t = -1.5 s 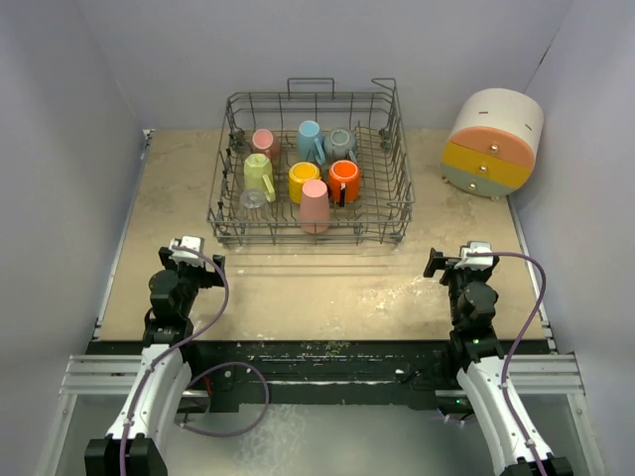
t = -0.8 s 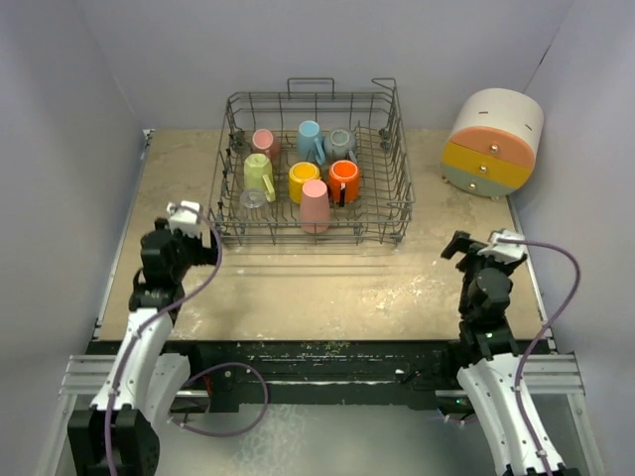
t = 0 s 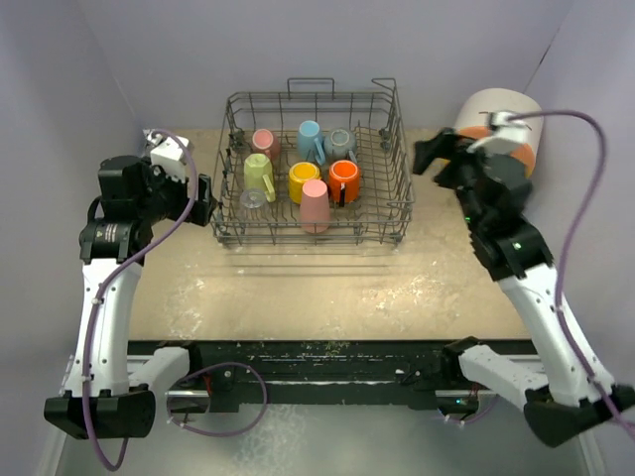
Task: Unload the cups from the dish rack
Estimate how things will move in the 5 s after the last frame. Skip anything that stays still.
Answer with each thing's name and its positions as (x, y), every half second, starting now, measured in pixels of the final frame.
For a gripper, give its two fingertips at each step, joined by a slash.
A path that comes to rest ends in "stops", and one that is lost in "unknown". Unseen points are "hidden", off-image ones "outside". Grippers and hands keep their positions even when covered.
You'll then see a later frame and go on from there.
tall pink tumbler: (315, 206) (315, 206) (315, 206) (315, 206) (312, 194) (296, 182) (270, 187) (247, 178) (223, 169) (182, 139) (180, 158)
robot's left gripper: (180, 189)/(216, 201) (184, 202)/(219, 214) (186, 205)/(221, 218) (190, 206)/(223, 221) (197, 213)/(228, 232) (213, 204)/(236, 238) (215, 198)/(235, 238) (218, 199)/(231, 226) (209, 184)/(211, 186) (154, 133)/(157, 134) (169, 159)/(171, 160)
robot's right gripper: (417, 142)/(456, 151) (299, 175)/(336, 167) (296, 206)/(329, 194) (304, 203)/(333, 193) (306, 196)/(325, 190) (304, 160)/(326, 156) (279, 189)/(294, 189) (259, 198)/(269, 201) (253, 200)/(272, 205) (316, 173)/(346, 178) (318, 189)/(352, 190)

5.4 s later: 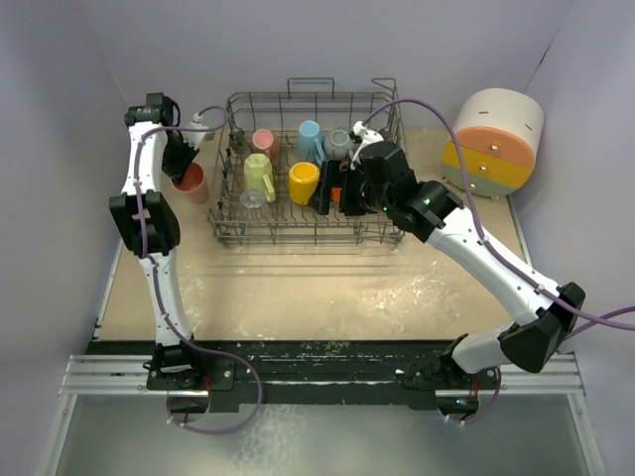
clear tumbler: (255, 205) (255, 205) (255, 205) (255, 205) (255, 205) (255, 205) (257, 196) (263, 170) (250, 199) (239, 205) (233, 203)
robot's left gripper: (180, 182)/(182, 183) (174, 173)/(185, 182) (158, 146)/(181, 164) (160, 156)/(190, 178) (181, 199)/(208, 216) (181, 199)/(209, 216) (181, 193)/(209, 215) (194, 168)/(215, 207) (205, 162)/(220, 202) (213, 170)/(226, 209) (220, 185)/(221, 187)
robot's right gripper: (310, 202)/(344, 201) (308, 206)/(342, 204) (305, 206)/(339, 203) (254, 192)/(287, 185) (241, 204)/(271, 194) (244, 207)/(266, 198) (244, 196)/(266, 188) (262, 154)/(282, 156) (253, 180)/(261, 190) (244, 185)/(247, 195) (236, 193)/(237, 204)

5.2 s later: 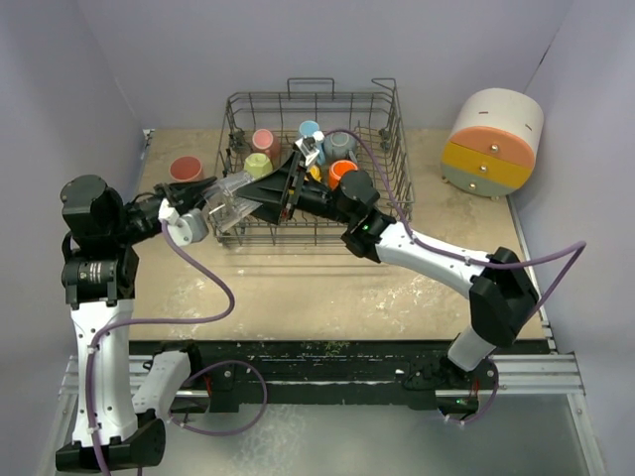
clear tumbler: (231, 201) (195, 197) (159, 199) (150, 203) (161, 198) (169, 193) stops
orange mug with black handle: (343, 181) (343, 181) (343, 181) (343, 181) (343, 181) (343, 181) (343, 181) (343, 181) (343, 181) (343, 176) (340, 148)
robot's left gripper: (218, 180)/(219, 181) (165, 148)/(166, 149) (129, 191)/(130, 192) (145, 217)/(145, 217) (154, 199)/(155, 200) (156, 194)/(166, 198) (131, 142)/(162, 158) (175, 168)/(204, 186) (171, 163)/(201, 182) (173, 163)/(202, 182) (187, 160)/(214, 183)
robot's right gripper: (237, 192)/(238, 206) (297, 158)/(319, 170) (309, 182)/(340, 187) (313, 179)/(345, 183) (317, 178)/(350, 181) (317, 177)/(350, 181) (315, 175)/(350, 174) (331, 189)/(357, 184) (338, 188)/(350, 185) (344, 185)/(345, 185) (347, 154)/(348, 154)

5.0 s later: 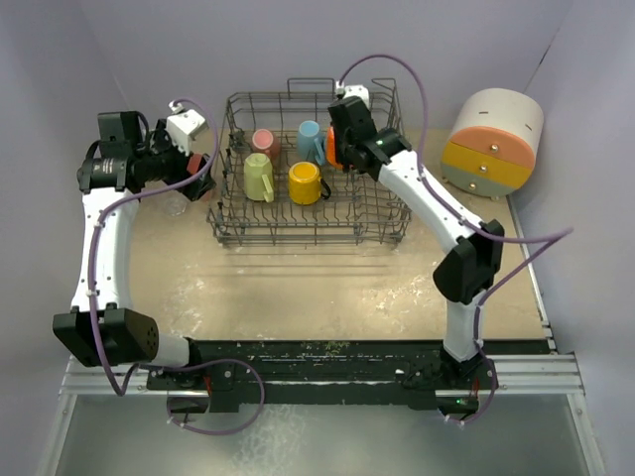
clear tumbler: (172, 195) (172, 195) hidden hidden hidden (172, 195) (172, 195) (172, 192) (172, 186) (173, 179) (174, 178)
orange mug with black handle: (340, 146) (307, 133) (259, 164) (227, 187) (217, 184) (165, 178) (154, 221) (157, 224) (160, 216) (156, 204) (153, 201)
robot's left gripper: (188, 159)/(215, 183) (201, 151)/(222, 189) (207, 160)/(225, 200) (209, 165)/(219, 185) (208, 168)/(210, 171) (146, 161)/(149, 164) (140, 217)/(142, 219) (146, 229)/(148, 230) (143, 213)/(145, 214) (137, 192)/(146, 197) (123, 159)/(147, 175)
robot's right gripper: (348, 151)/(349, 151) (318, 143)/(319, 143) (275, 177)/(276, 178) (248, 200)/(248, 200) (249, 194)/(255, 206) (311, 159)/(329, 170) (321, 171)/(345, 179) (320, 166)/(345, 173) (319, 167)/(344, 174) (318, 170)/(344, 176) (316, 179)/(342, 181)

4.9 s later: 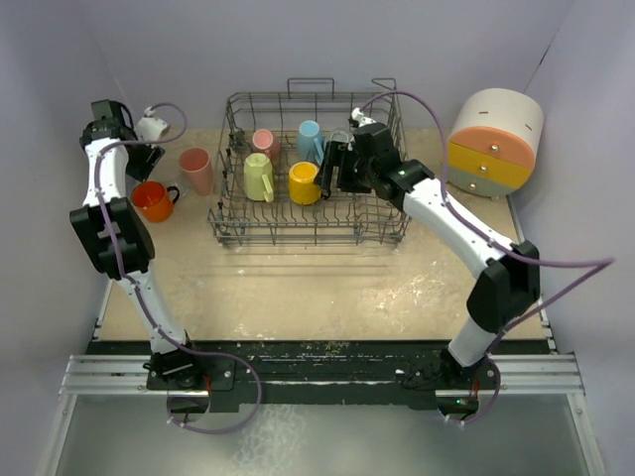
yellow mug with black handle: (306, 183) (306, 183) (306, 183) (306, 183) (306, 181) (302, 172) (284, 148) (260, 158) (240, 170) (221, 183) (208, 194)
robot's left gripper: (128, 166)/(147, 179) (137, 134)/(168, 158) (171, 152)/(198, 176) (171, 154)/(198, 179) (179, 157)/(205, 181) (184, 165)/(209, 190) (196, 173)/(216, 205) (203, 168)/(219, 204) (203, 172)/(214, 192) (204, 177)/(205, 180) (174, 177)/(176, 180)
robot's right gripper: (317, 180)/(343, 183) (311, 179)/(334, 172) (315, 188)/(332, 179) (314, 194)/(322, 189) (312, 194)/(319, 190) (314, 189)/(315, 189) (291, 153)/(293, 152) (270, 184)/(271, 184) (242, 210)/(243, 211) (234, 216)/(241, 221) (294, 184)/(313, 191)

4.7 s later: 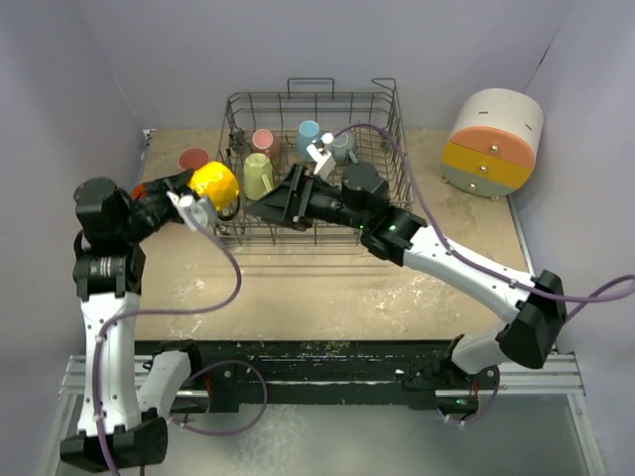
yellow mug with black handle: (213, 187) (204, 198) (195, 209) (188, 217) stops
light green mug: (259, 178) (259, 178) (259, 178) (259, 178) (259, 178) (259, 178) (259, 178) (259, 178) (259, 178) (257, 175) (255, 157)
robot's left gripper: (195, 171)/(196, 173) (161, 184)/(163, 186) (155, 210)/(157, 212) (174, 216)/(176, 217) (176, 211)/(178, 212) (170, 199)/(180, 204) (149, 147)/(182, 166) (163, 168)/(193, 186) (163, 171)/(193, 189) (164, 173)/(194, 191) (171, 174)/(200, 192)
robot's right gripper: (248, 207)/(262, 214) (300, 189)/(320, 194) (306, 195)/(328, 199) (306, 198)/(328, 201) (301, 199)/(323, 203) (295, 201)/(318, 204) (269, 175)/(292, 172) (260, 187)/(279, 181) (261, 194)/(272, 189) (264, 193)/(268, 192) (263, 180)/(267, 178)

